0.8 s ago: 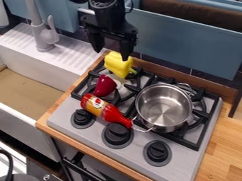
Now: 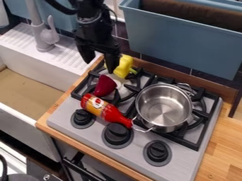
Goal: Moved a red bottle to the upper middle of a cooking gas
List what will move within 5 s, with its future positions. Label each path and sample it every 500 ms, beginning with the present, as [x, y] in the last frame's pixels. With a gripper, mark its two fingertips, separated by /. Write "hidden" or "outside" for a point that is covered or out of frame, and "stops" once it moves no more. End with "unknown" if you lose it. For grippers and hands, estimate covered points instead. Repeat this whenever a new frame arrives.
black robot gripper: [88, 63]/[111, 73] [83, 68]/[105, 78] [76, 70]/[99, 78] [82, 83]/[107, 88] [70, 98]/[98, 102] [82, 89]/[110, 81] [85, 101]/[108, 83] [85, 112]/[106, 90] [91, 122]/[110, 100] [97, 126]/[112, 106] [98, 124]/[111, 105]

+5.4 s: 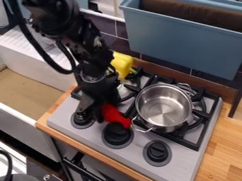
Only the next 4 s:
red sauce bottle: [104, 111] [99, 96] [121, 73] [146, 65] [168, 67] [170, 68] [170, 71] [165, 73] [161, 72]
black robot gripper: [100, 122]/[110, 105] [94, 108]/[108, 92] [117, 85]/[128, 70] [143, 76]/[151, 61] [165, 78]/[171, 63] [168, 80]/[173, 65] [168, 83]/[173, 68] [162, 84]/[167, 69] [159, 83]/[163, 69]

